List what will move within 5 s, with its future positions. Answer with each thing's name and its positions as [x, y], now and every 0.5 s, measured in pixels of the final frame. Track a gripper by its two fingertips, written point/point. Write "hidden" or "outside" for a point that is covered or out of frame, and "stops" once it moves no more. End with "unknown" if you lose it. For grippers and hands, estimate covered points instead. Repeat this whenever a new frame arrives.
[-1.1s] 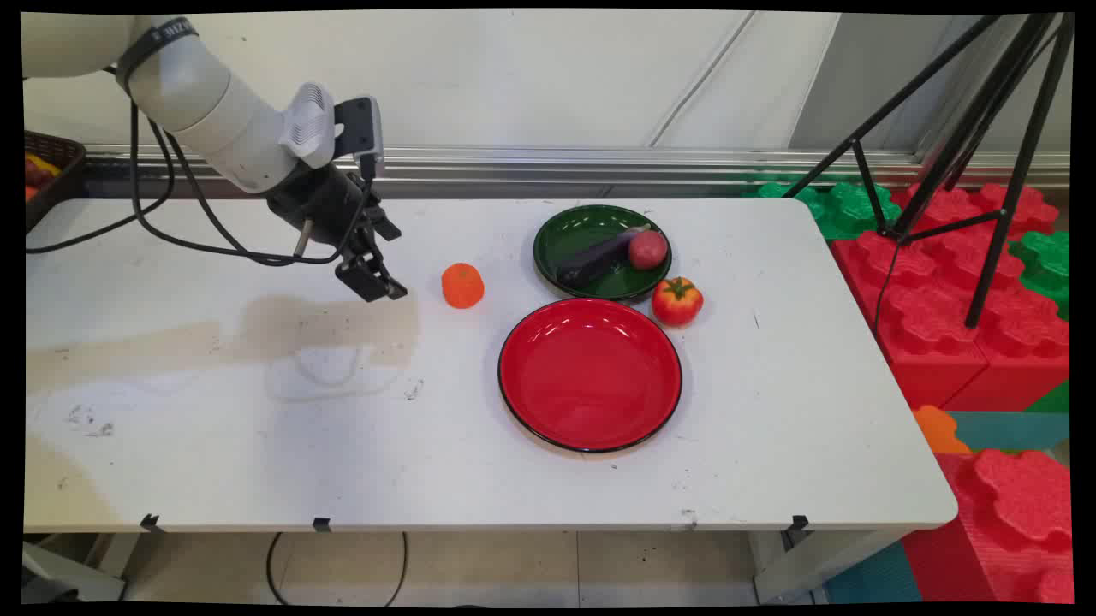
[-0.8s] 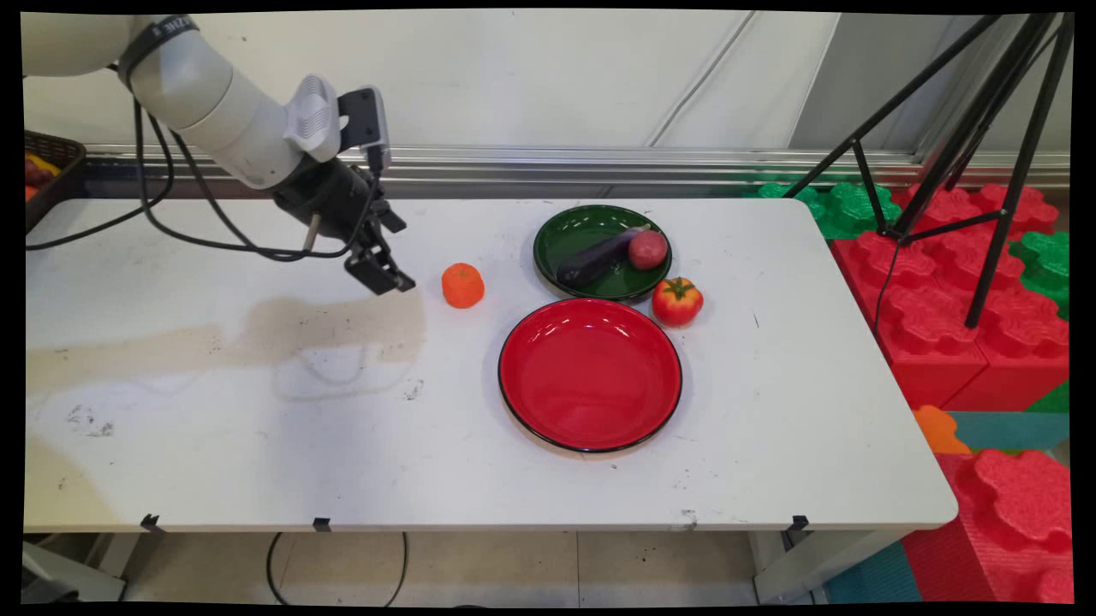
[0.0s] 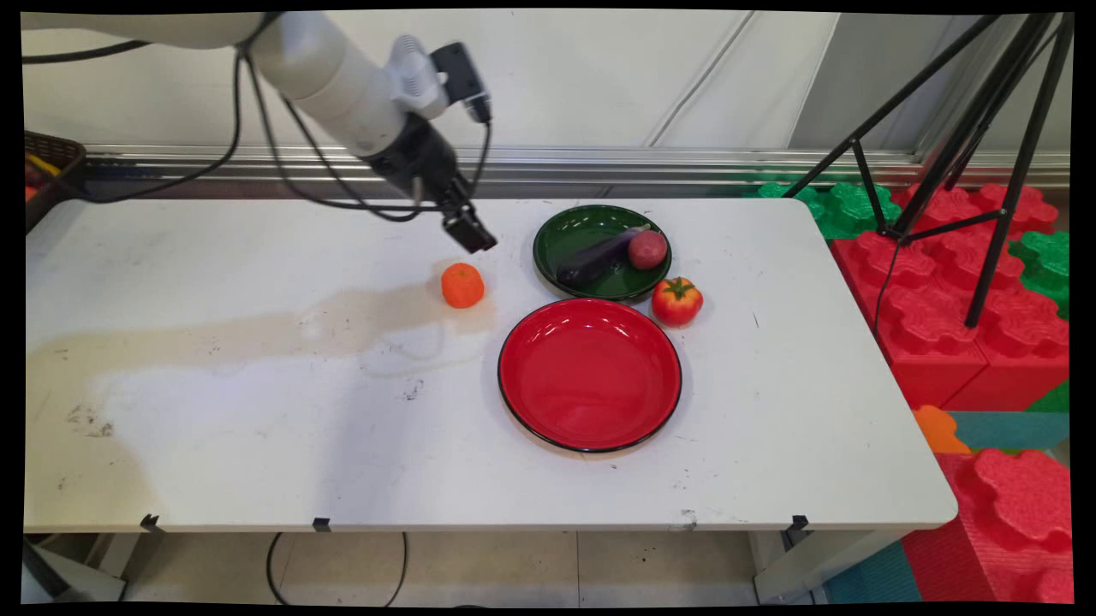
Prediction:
purple eggplant: [599, 257] [599, 257] [599, 257] [599, 257] [600, 257] [600, 251] [593, 232] [575, 203] [540, 192] [476, 218] [413, 254]
black robot gripper: [485, 248]/[491, 240] [527, 241]/[536, 234] [571, 246]/[570, 234] [599, 257]/[587, 238] [610, 264]/[594, 243] [611, 258]/[596, 239] [605, 238]/[591, 220] [592, 208]/[578, 190] [559, 197]/[547, 176] [492, 223]/[483, 202] [423, 262]/[415, 240]

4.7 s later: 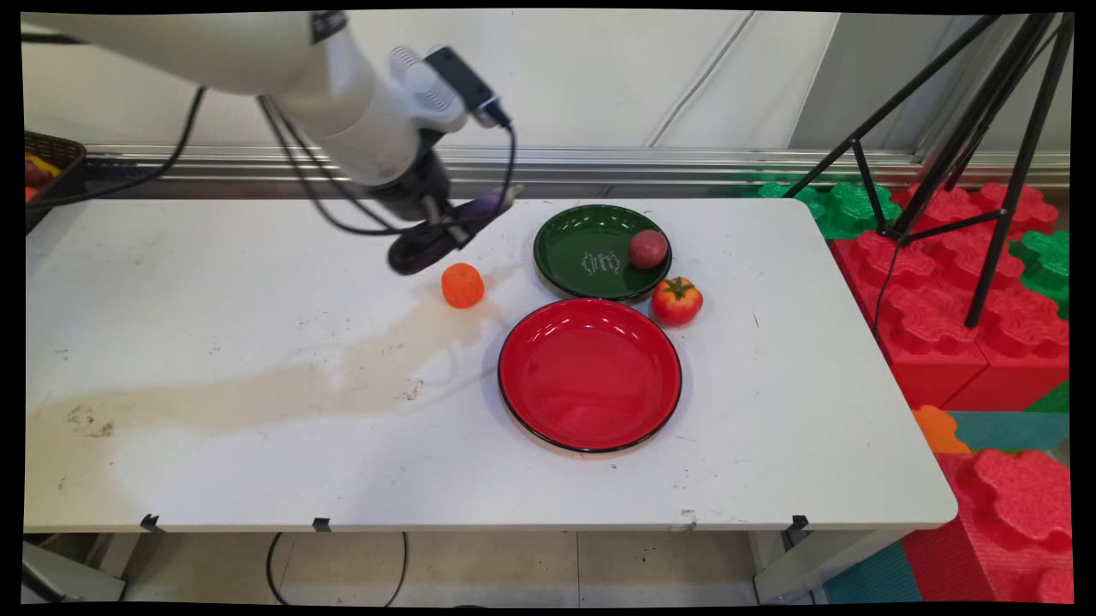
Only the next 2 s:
purple eggplant: [445, 236] [386, 270] [389, 299] [401, 323] [424, 337]
black robot gripper: [459, 241]/[450, 221] [391, 280]/[385, 256] [392, 311]/[385, 285] [403, 337]/[396, 309] [424, 351]/[417, 323]

